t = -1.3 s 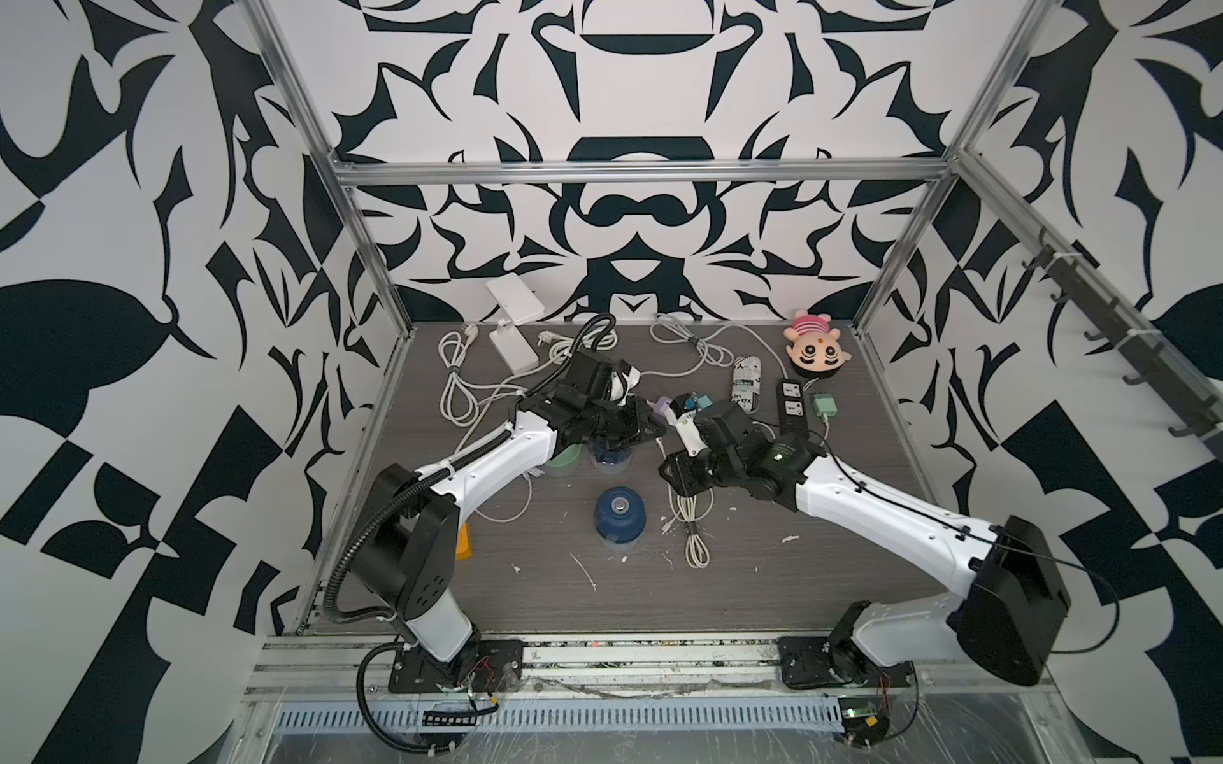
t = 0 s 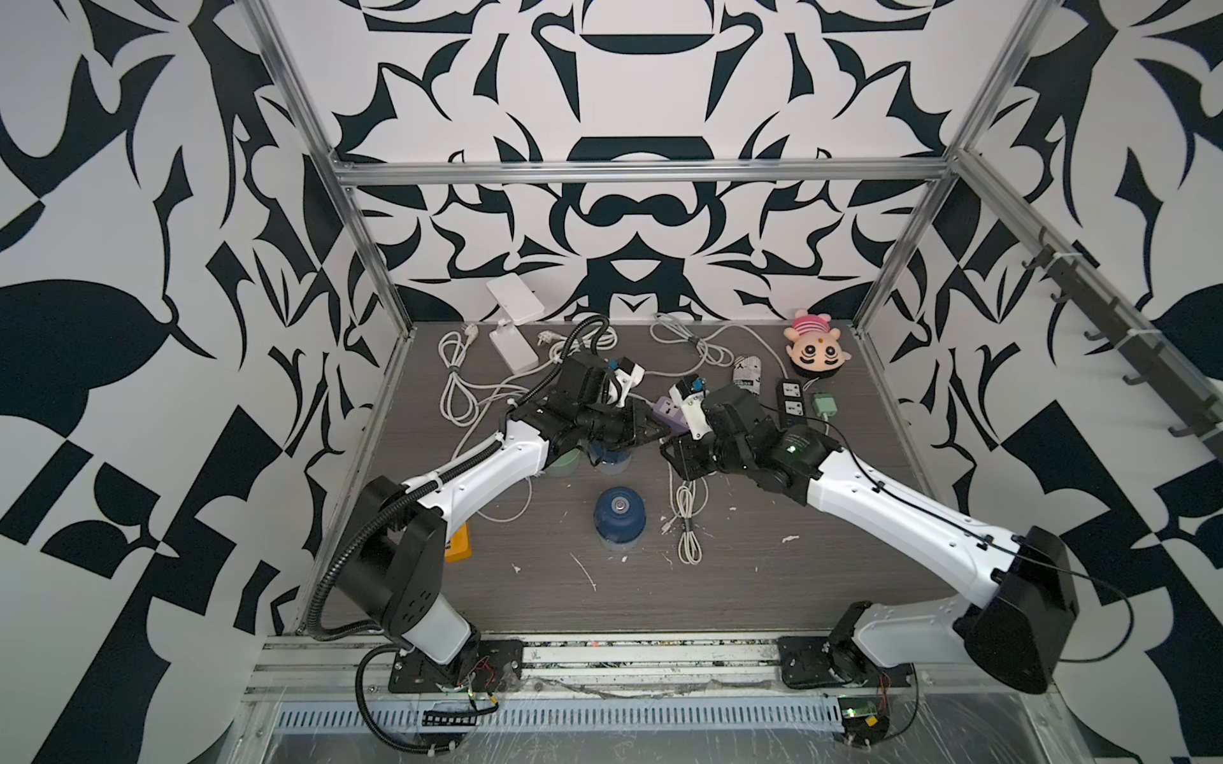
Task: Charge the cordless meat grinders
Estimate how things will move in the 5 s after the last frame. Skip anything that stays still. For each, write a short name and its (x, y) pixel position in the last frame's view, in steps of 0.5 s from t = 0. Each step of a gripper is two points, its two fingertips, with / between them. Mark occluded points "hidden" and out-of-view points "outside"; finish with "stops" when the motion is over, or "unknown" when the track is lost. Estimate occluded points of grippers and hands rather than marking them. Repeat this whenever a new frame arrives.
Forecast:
dark blue meat grinder: (619, 514) (619, 514) (619, 514) (619, 514) (619, 514) (619, 514) (621, 515) (631, 520) (654, 530) stops
robot's left gripper: (667, 432)/(669, 431) (667, 431)/(669, 430) (666, 429)/(668, 428) (662, 424)/(664, 423) (662, 425)/(664, 424) (629, 426)/(652, 413) (586, 492)/(624, 479) (613, 496)/(649, 481) (659, 495)/(691, 479) (616, 451)/(658, 449) (589, 502)/(633, 514)
robot's right gripper: (658, 447)/(674, 442) (655, 440)/(662, 438) (656, 439)/(660, 438) (654, 440)/(661, 438) (656, 440)/(657, 440) (670, 440)/(671, 439) (692, 457)/(693, 456) (697, 471)/(698, 471) (708, 482)/(709, 481) (710, 490)/(711, 489) (695, 492)/(696, 492)

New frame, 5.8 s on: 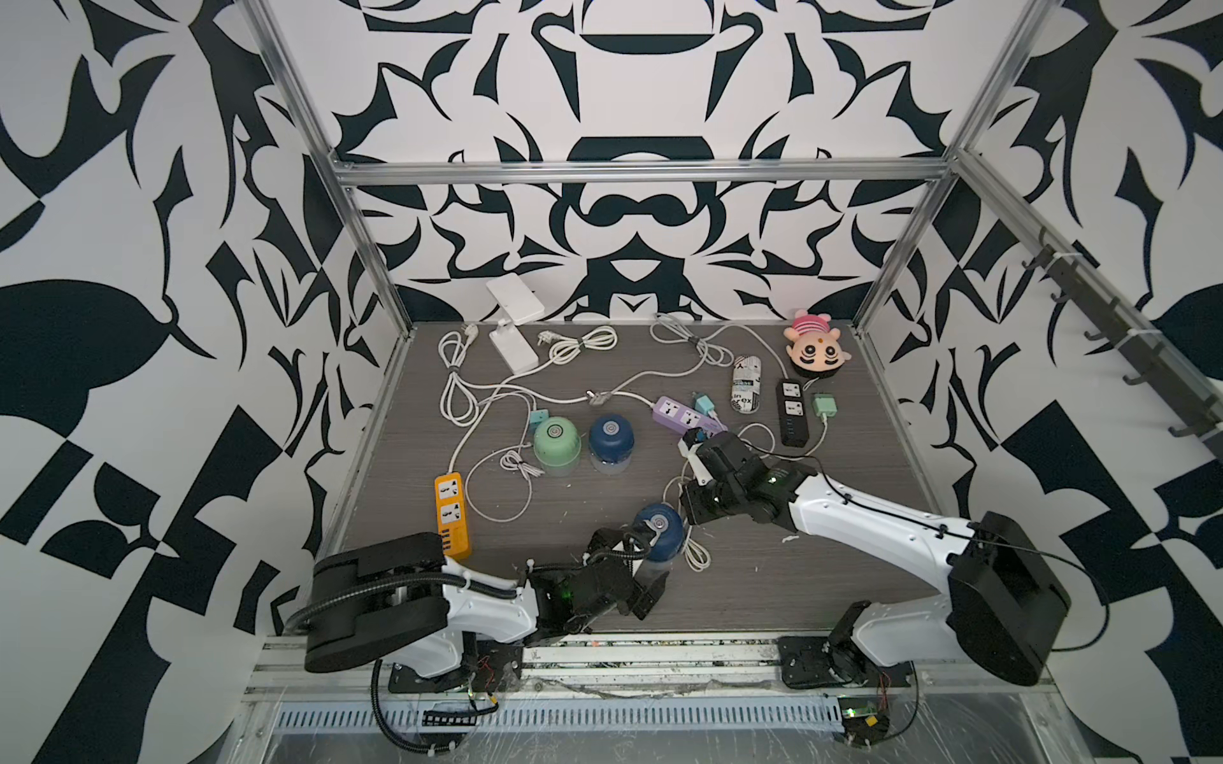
dark blue meat grinder: (657, 533) (656, 530) (654, 527) (652, 523) (647, 507) stops
white charging cable: (697, 514) (705, 520) (713, 527) (717, 529) stops
robot's left gripper: (627, 534)/(666, 573) (635, 521)/(674, 558) (634, 514)/(673, 548) (634, 510)/(670, 539) (628, 491)/(665, 519) stops

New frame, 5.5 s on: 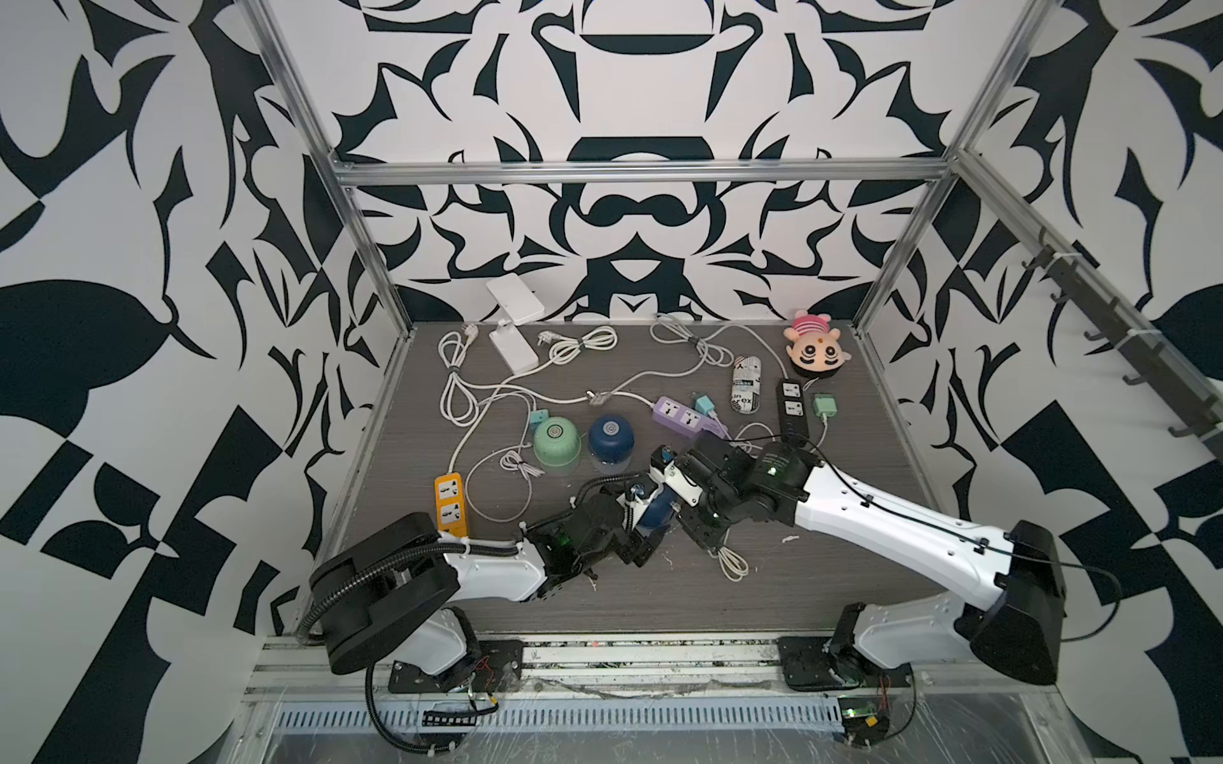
dark blue meat grinder: (650, 506) (650, 507) (650, 508) (650, 510) (652, 512) (652, 516) (652, 519) (655, 518) (672, 516) (693, 512) (714, 506)
white charging cable: (722, 531) (722, 531) (722, 531) (722, 531) (722, 531) (722, 531) (722, 531) (721, 519) (733, 502) (744, 494) (754, 488)
robot's left gripper: (634, 491)/(666, 524) (635, 493)/(667, 527) (635, 496)/(667, 530) (636, 497)/(667, 531) (634, 498)/(666, 533) (634, 504)/(666, 539) (632, 503)/(665, 538) (633, 509)/(666, 542) (650, 506)/(682, 540) (697, 497)/(727, 533) (720, 487)/(752, 528)
robot's right gripper: (677, 522)/(678, 521) (678, 523)/(678, 522) (677, 522)/(678, 521) (679, 521)/(680, 521) (677, 525)/(677, 524) (679, 526)/(679, 526) (670, 531)/(677, 523) (691, 478)/(720, 460) (790, 410)/(827, 422) (815, 406)/(848, 424) (815, 401)/(848, 413)

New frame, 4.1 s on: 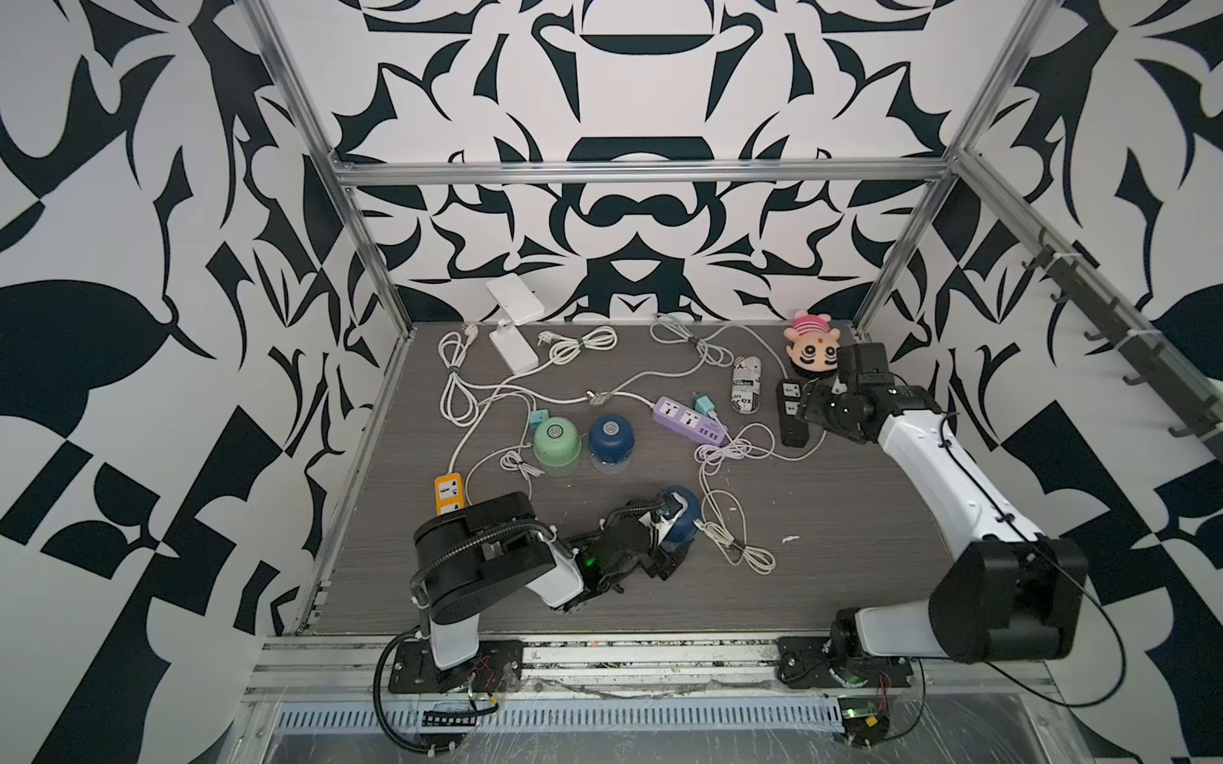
dark blue meat grinder: (676, 516) (697, 511) (718, 505) (730, 502) stops
white charging cable: (736, 499) (746, 493) (756, 487) (762, 483) (762, 483) (762, 479) (756, 484) (759, 494) (763, 506) (761, 500) (756, 490)
light green charger plug: hidden hidden hidden (822, 407) (820, 404) hidden (724, 403) (706, 422) (683, 446) (684, 435) (692, 415)
robot's left gripper: (658, 505)/(690, 539) (706, 495)/(736, 531) (717, 489)/(750, 530) (701, 507)/(732, 550) (685, 509)/(720, 551) (662, 463)/(708, 494) (633, 424)/(670, 435) (660, 452)/(687, 454) (672, 454)/(691, 455) (677, 455)/(687, 455) (682, 454)/(692, 453)
robot's right gripper: (804, 404)/(840, 419) (816, 405)/(848, 422) (815, 401)/(847, 412) (814, 399)/(842, 407) (817, 400)/(835, 404) (833, 374)/(852, 380) (730, 393)/(748, 385) (686, 448)/(699, 432) (676, 461)/(688, 444) (674, 463)/(686, 446) (679, 460)/(695, 439)

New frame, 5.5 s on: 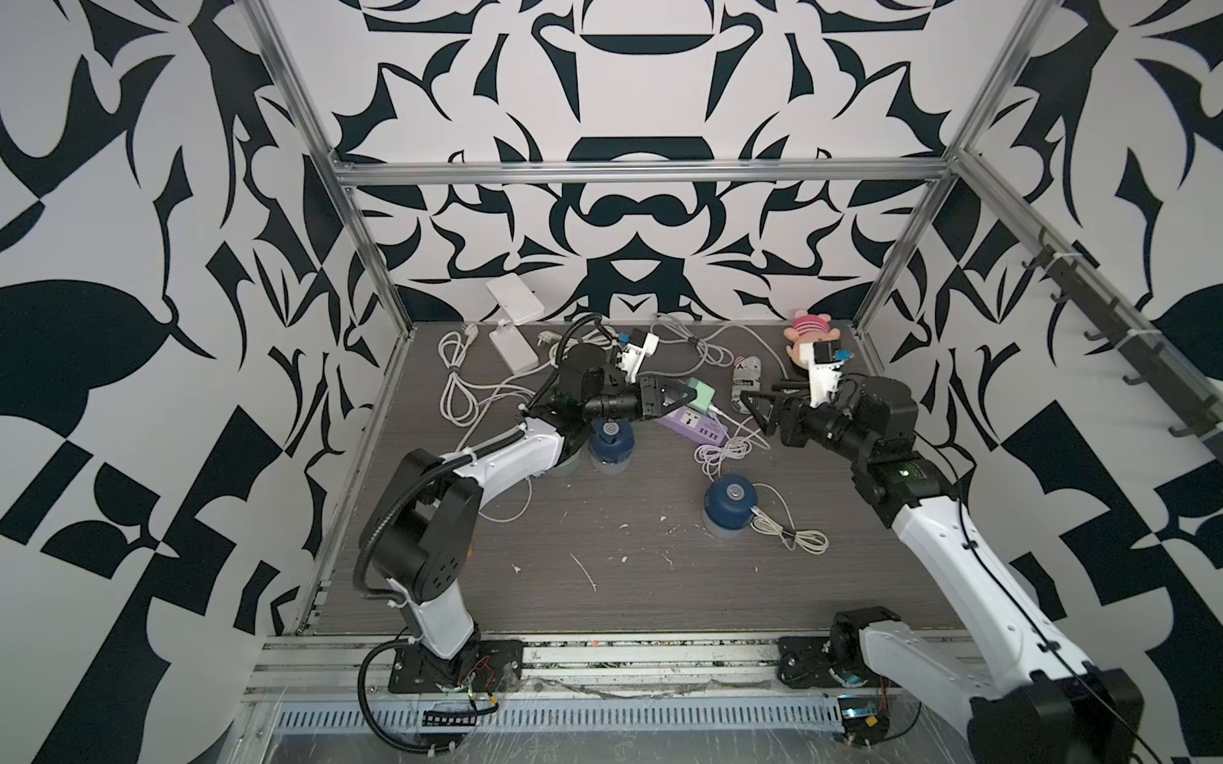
light green charger plug: (699, 395) (713, 355) (713, 353) (713, 351) hidden hidden hidden hidden (806, 403) stops
robot's left gripper: (691, 398)/(697, 395) (704, 359)/(707, 355) (705, 357)/(708, 353) (706, 355)/(708, 351) (707, 358)/(709, 354) (648, 369)/(656, 354) (616, 418)/(654, 413) (609, 446)/(648, 444) stops
robot's right gripper: (746, 394)/(774, 385) (751, 358)/(754, 362) (723, 360)/(724, 361) (721, 356)/(722, 357) (718, 358)/(718, 359) (733, 365)/(740, 366) (804, 406)/(816, 407) stops

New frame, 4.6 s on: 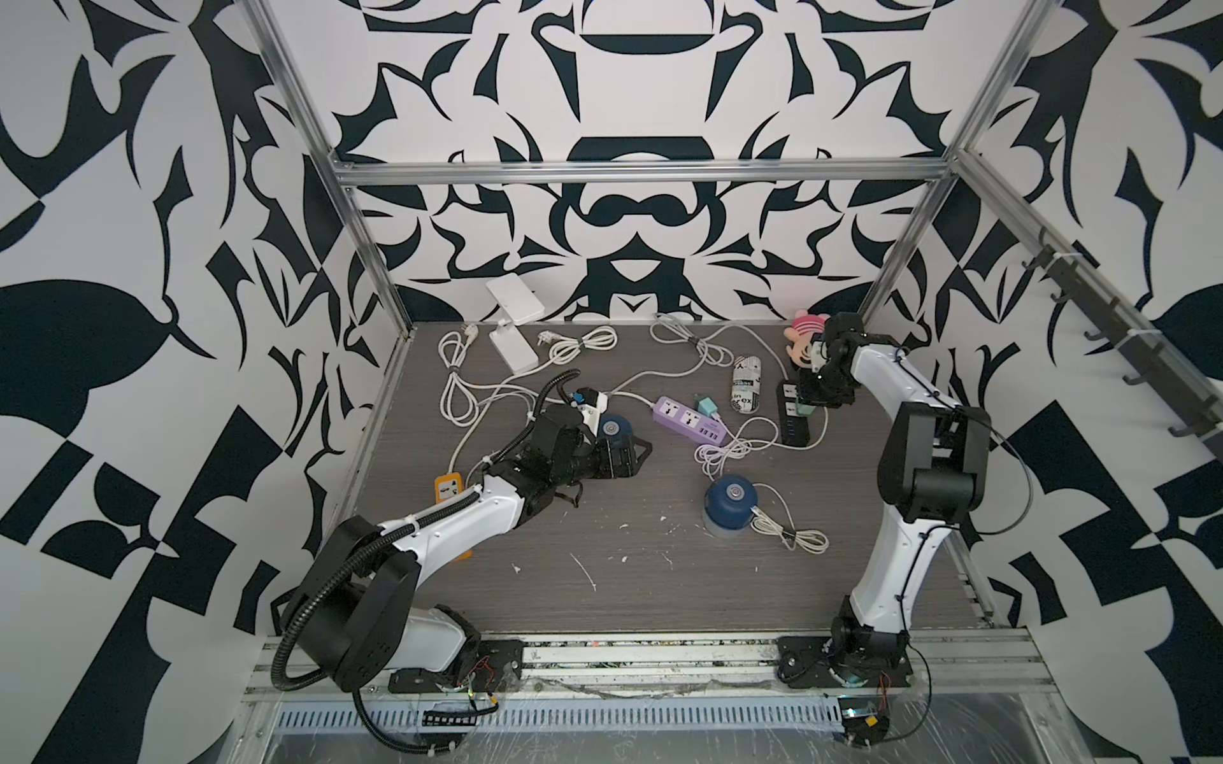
dark blue meat grinder: (730, 502) (730, 502) (730, 502) (730, 502) (730, 502) (759, 506) (792, 515) stops
robot's left gripper: (612, 449)/(650, 447) (612, 449)/(650, 447) (620, 457)/(653, 456) (639, 495)/(668, 499) (663, 507)/(689, 513) (698, 507)/(725, 516) (740, 501)/(769, 513) (700, 476)/(743, 495) (606, 443)/(655, 451) (584, 466)/(633, 469) (586, 465)/(634, 466)
robot's right gripper: (801, 398)/(812, 399) (800, 400)/(811, 401) (800, 400)/(810, 401) (794, 401)/(812, 404) (808, 367)/(836, 374) (832, 349)/(860, 357) (823, 362)/(872, 378) (820, 369)/(842, 378) (742, 403)/(767, 406) (721, 421)/(742, 424) (713, 411)/(731, 414)

